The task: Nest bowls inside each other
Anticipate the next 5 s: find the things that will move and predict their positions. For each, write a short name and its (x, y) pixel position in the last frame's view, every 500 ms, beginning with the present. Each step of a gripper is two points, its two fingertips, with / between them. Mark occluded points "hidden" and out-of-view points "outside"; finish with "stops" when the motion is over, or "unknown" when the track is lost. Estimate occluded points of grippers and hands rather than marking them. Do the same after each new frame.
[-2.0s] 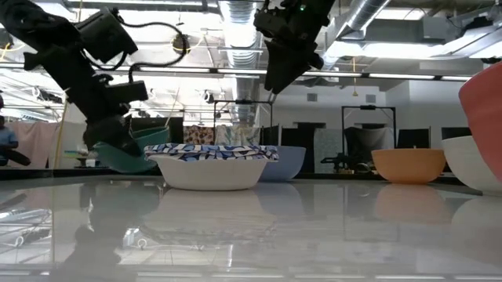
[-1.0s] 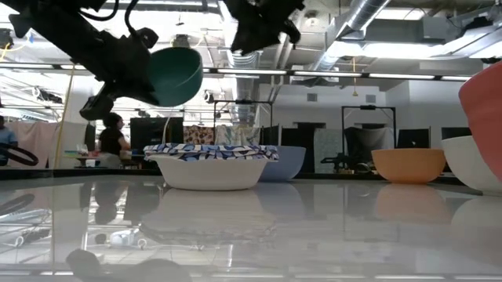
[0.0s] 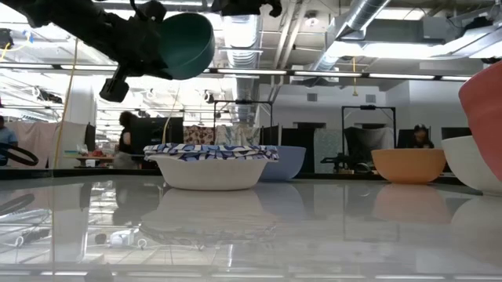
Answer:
teal bowl: (183, 46) (188, 53) (193, 59) (198, 66) (203, 68) (204, 76) (212, 85) (229, 78) (228, 87) (226, 97) (225, 113)
robot's left gripper: (170, 74)/(170, 74) (172, 88)/(172, 88) (177, 93)/(177, 93) (180, 89)/(180, 89) (186, 83)/(184, 88) (186, 64)/(179, 86) (172, 7)/(172, 31) outside outside outside outside
robot's right gripper: (211, 10)/(222, 14) (210, 27)/(221, 26) (214, 42)/(225, 41) (219, 55)/(226, 55) (225, 60)/(225, 60) (226, 66)/(227, 66) (232, 82)/(232, 82) (244, 77)/(244, 77) (243, 84)/(243, 84) (244, 94)/(244, 94) (237, 124)/(237, 124)

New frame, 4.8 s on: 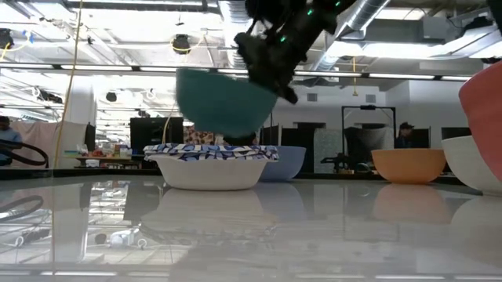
teal bowl: (225, 103) (224, 123) (219, 125) (212, 141) stops
robot's left gripper: outside outside outside outside outside outside outside outside outside stops
robot's right gripper: (240, 113)/(240, 113) (242, 132)/(242, 132) (238, 130)/(238, 130) (233, 152)/(234, 152) (233, 152)/(237, 153) (234, 146)/(241, 149) (239, 137)/(245, 141) (284, 109)/(288, 109) (377, 87)/(383, 85) (439, 93)/(445, 95) outside

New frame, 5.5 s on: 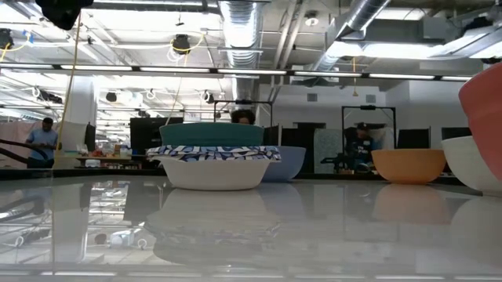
robot's left gripper: outside outside (93, 0)/outside (93, 0)/outside (98, 4)/outside (98, 4)/outside (98, 4)/outside (98, 4)/outside (96, 3)/outside (93, 7)/outside (95, 10)/outside

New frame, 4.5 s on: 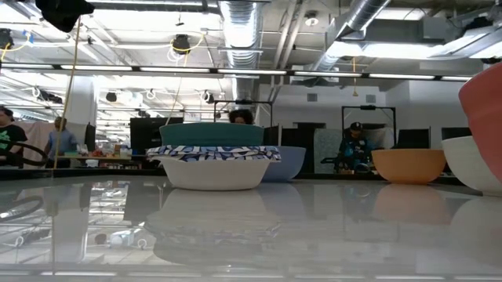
pink bowl: hidden hidden hidden hidden hidden hidden hidden hidden (269, 21) (220, 61) (224, 89)
robot's left gripper: (94, 7)/outside (95, 10)/outside (95, 10)/outside (95, 10)/outside (95, 10)/outside (95, 10)/outside (95, 10)/outside (95, 10)/outside (95, 11)/outside (95, 11)/outside (93, 19)/(74, 2)
robot's right gripper: outside outside outside outside outside outside outside (397, 2)/(397, 3) (289, 48)/(289, 48) (244, 78)/(244, 78) (250, 96)/(250, 96)

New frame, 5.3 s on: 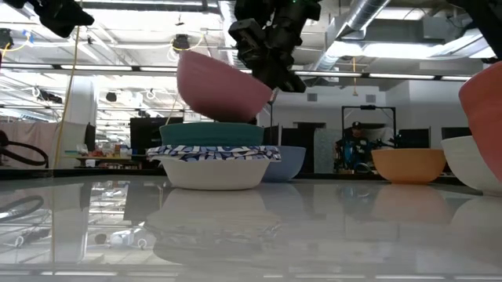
pink bowl: (223, 89) (225, 113) (224, 115) (220, 125) (215, 135) (217, 135) stops
robot's left gripper: (93, 19)/(74, 2) (93, 19)/(74, 2) (93, 19)/(74, 2) (93, 19)/(74, 2) (91, 24)/(73, 8) (90, 29)/(72, 13) (88, 34)/(71, 17) stops
robot's right gripper: (252, 104)/(252, 104) (255, 126)/(255, 126) (253, 124)/(255, 125) (247, 120)/(254, 126) (252, 120)/(258, 126) (290, 76)/(294, 82) (375, 17)/(380, 23) (458, 22)/(458, 35) outside outside outside

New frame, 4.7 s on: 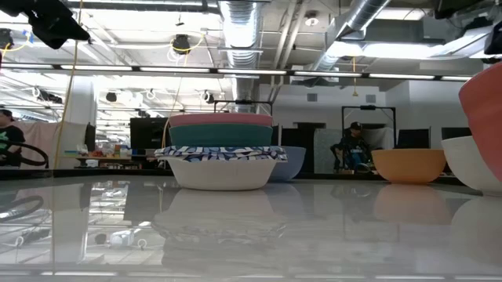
coral red bowl: (493, 119) (488, 124) (482, 128) (465, 139) (420, 149) (404, 104) (334, 69) (249, 40) (231, 50) (231, 83) (232, 91)
robot's left gripper: (89, 34)/(73, 17) (89, 34)/(73, 17) (89, 34)/(73, 17) (89, 34)/(73, 17) (89, 36)/(72, 20) (95, 59)/(81, 46) stops
robot's right gripper: outside outside outside (499, 146)/(499, 146) (401, 146)/(401, 146) (375, 120)/(374, 120) (314, 50)/(314, 51) (255, 49)/(256, 49) (252, 64)/(252, 65) (251, 99)/(251, 99) (255, 106)/(255, 106)

